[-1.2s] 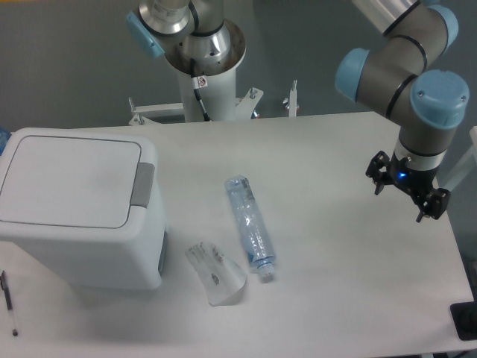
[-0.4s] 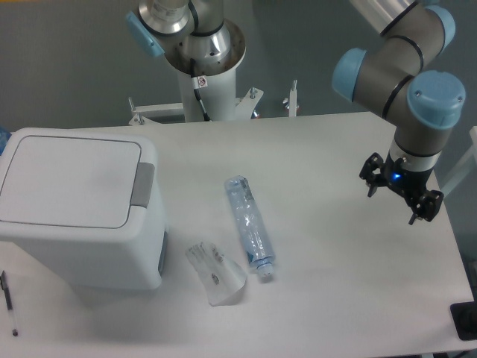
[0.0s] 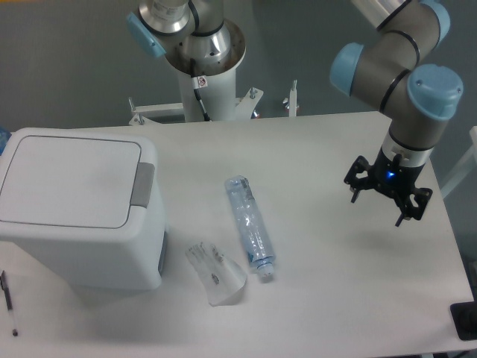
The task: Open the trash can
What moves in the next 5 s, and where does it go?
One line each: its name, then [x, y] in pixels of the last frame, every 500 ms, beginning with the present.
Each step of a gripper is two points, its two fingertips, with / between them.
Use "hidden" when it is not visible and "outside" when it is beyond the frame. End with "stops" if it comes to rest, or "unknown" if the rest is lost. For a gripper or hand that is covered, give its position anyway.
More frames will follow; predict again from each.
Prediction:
white trash can lid: [70, 181] [70, 181] [70, 181] [70, 181] [70, 181] [70, 181] [68, 178] [66, 176] [39, 162] [11, 156] [10, 158]
gripper: [398, 220]/[358, 199] [372, 233]/[328, 216] [352, 234]/[307, 219] [311, 238]/[263, 223] [256, 226]/[206, 207] [217, 210]/[168, 186] [203, 207]/[154, 183] [201, 210]/[153, 187] [202, 211]/[154, 188] [204, 211]/[156, 188] [268, 218]/[220, 196]

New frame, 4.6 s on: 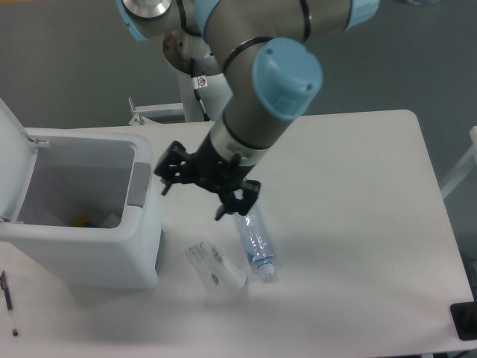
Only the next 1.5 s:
gripper: [211, 212]/[163, 189] [287, 218]/[240, 196] [352, 228]/[305, 209] [411, 230]/[366, 208]

